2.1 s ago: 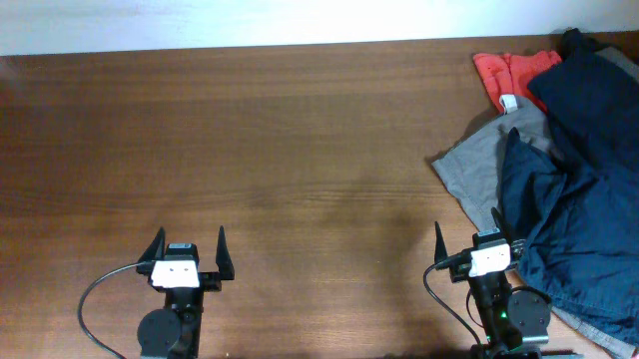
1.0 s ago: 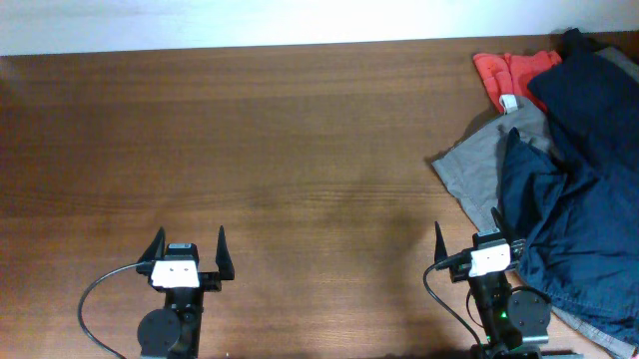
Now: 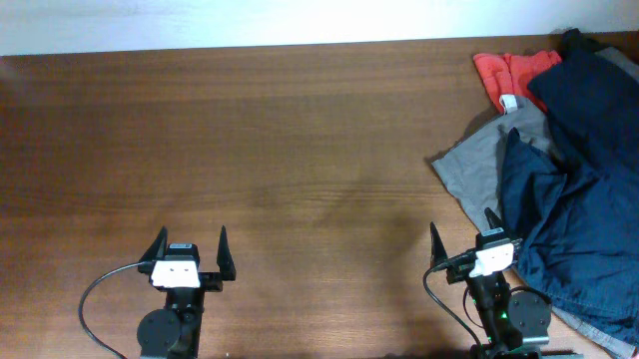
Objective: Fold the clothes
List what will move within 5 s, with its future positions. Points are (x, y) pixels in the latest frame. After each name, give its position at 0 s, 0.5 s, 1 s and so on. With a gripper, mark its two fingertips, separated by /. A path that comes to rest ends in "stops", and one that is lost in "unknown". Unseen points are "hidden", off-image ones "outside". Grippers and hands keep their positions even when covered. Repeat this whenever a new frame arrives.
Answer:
navy blue shorts: (584, 194) (584, 194) (584, 194) (584, 194) (582, 182) (469, 174) (433, 185) (433, 185) (433, 186) (388, 183) (326, 179)
robot's left gripper: (168, 228)/(222, 228) (166, 216)/(223, 218) (177, 194)/(231, 199) (184, 197)/(236, 201) (185, 196)/(236, 201) (186, 195)/(238, 200) (203, 163)/(253, 170) (322, 242)/(363, 238) (375, 267)/(401, 259) (354, 262)/(354, 262) (160, 207)/(182, 168)
robot's right gripper: (433, 223)/(485, 210) (464, 206)/(521, 205) (453, 184)/(507, 183) (517, 214)/(556, 240) (525, 213)/(526, 213) (328, 150)/(345, 144) (416, 144)/(475, 147) (493, 156)/(554, 176) stops

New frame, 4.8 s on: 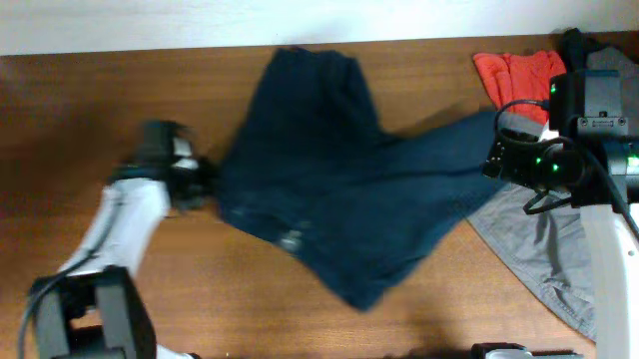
navy blue shorts: (336, 179) (313, 179) (313, 179) (273, 177) (233, 175) (233, 175) (233, 175) (233, 175) (234, 173) (230, 178) (227, 181)
robot's left gripper: (209, 190)/(220, 177) (201, 233)/(227, 197) (251, 253)/(272, 233) (231, 232)/(231, 232) (143, 223)/(168, 183) (125, 283)/(161, 245) (147, 273)/(153, 266) (142, 287)/(162, 265) (144, 281)/(163, 257) (155, 274)/(156, 273) (154, 279)/(155, 278)
robot's right gripper: (494, 159)/(555, 179) (494, 159)/(555, 179) (494, 160)/(555, 179) (494, 161)/(555, 180) (486, 163)/(547, 181) (402, 214)/(444, 217) (354, 242)/(390, 238) (355, 246)/(391, 244) (355, 248)/(391, 246) (354, 260)/(392, 259) (343, 275)/(365, 275)

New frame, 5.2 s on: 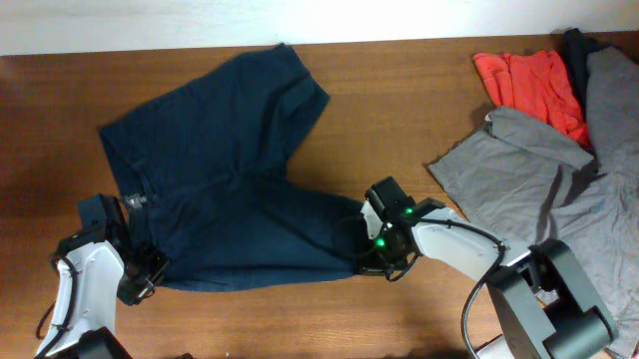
navy blue shorts: (227, 182) (276, 184) (313, 176) (293, 169) (277, 164) (280, 165) stops
robot's left gripper: (157, 283)/(158, 281) (187, 277)/(188, 275) (187, 232)/(189, 231) (149, 195)/(172, 167) (173, 209)/(198, 179) (177, 214)/(202, 184) (176, 215)/(201, 185) (175, 217)/(200, 187) (158, 210)/(190, 185) (146, 189)/(180, 167) (166, 166)/(166, 166)
robot's right gripper: (359, 272)/(360, 272) (415, 238)/(415, 238) (425, 156)/(425, 156) (387, 105)/(430, 104) (371, 129)/(385, 127) (362, 163)/(375, 162) (360, 105)/(374, 102) (335, 106)/(353, 100) (378, 90)/(418, 88) (376, 125)/(420, 120) (377, 126)/(420, 121)

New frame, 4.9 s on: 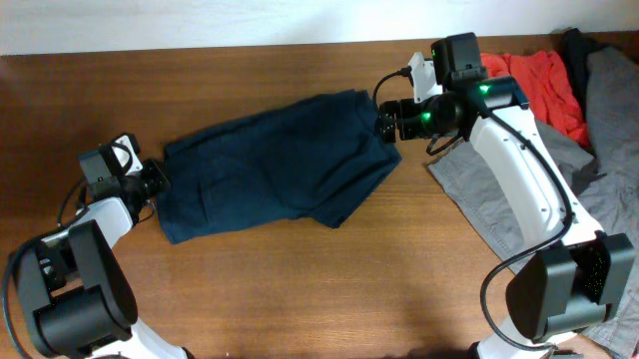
navy blue shorts: (282, 167) (283, 166) (285, 165) (286, 165) (286, 165) (290, 162) (297, 156) stops
robot's left gripper: (161, 170)/(168, 165) (171, 145)/(171, 145) (170, 142)/(170, 142) (171, 144)/(171, 143) (172, 146)/(172, 146) (172, 146)/(173, 146) (173, 148)/(173, 148) (173, 149)/(174, 148) (174, 151)/(175, 151) stops
robot's right gripper: (377, 127)/(420, 122) (369, 96)/(411, 87) (349, 103)/(383, 90) (343, 102)/(372, 89) (353, 100)/(353, 100) (366, 64)/(367, 64) (374, 77)/(376, 76) (369, 76)/(384, 71) (345, 97)/(377, 83) (339, 86)/(367, 72) (337, 91)/(353, 82)

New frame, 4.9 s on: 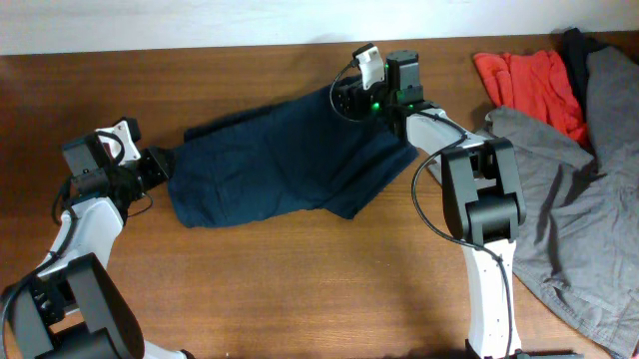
navy blue shorts: (297, 158) (297, 158) (297, 157) (297, 157) (313, 158) (322, 159) (340, 158) (362, 156) (372, 154) stops
robot's left gripper: (173, 154)/(177, 152) (173, 155)/(177, 153) (167, 156)/(182, 148) (140, 131)/(159, 123) (154, 130)/(174, 123) (170, 129)/(188, 123) (182, 100)/(199, 95) (195, 130)/(211, 124) (199, 134)/(215, 129) (204, 156)/(223, 148) (192, 164)/(208, 154)
robot's right gripper: (332, 90)/(357, 77) (346, 88)/(346, 88) (363, 71)/(363, 71) (377, 98)/(377, 98) (414, 106)/(414, 106) (423, 125)/(423, 125) (448, 131)/(448, 131) (474, 63)/(474, 63) (468, 87)/(474, 89) (401, 119)/(406, 119) (363, 159)/(367, 158)

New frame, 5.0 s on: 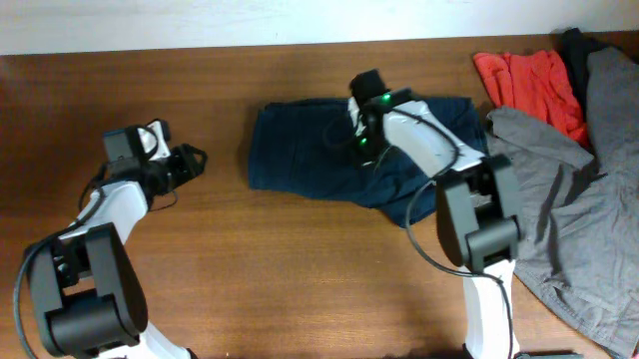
navy blue shorts: (372, 154) (344, 178) (332, 189) (332, 190) (337, 192) (332, 192) (296, 181) (286, 175) (271, 168) (257, 164) (243, 157)
robot's left gripper: (190, 164)/(206, 154) (180, 163)/(197, 151) (185, 155)/(204, 145) (202, 165)/(224, 158) (231, 173)/(244, 170) (227, 176)/(227, 176) (202, 145)/(202, 145) (198, 141)/(198, 141) (190, 131)/(190, 131) (190, 133)/(190, 133) (180, 113)/(180, 113)
robot's right gripper: (360, 161)/(364, 160) (309, 196)/(310, 195) (308, 204)/(310, 203) (333, 136)/(337, 134) (349, 127)/(354, 126) (350, 128)/(352, 127) (323, 146)/(323, 146) (274, 194)/(274, 194) (263, 194)/(263, 194) (234, 202)/(234, 202) (228, 197)/(228, 197)

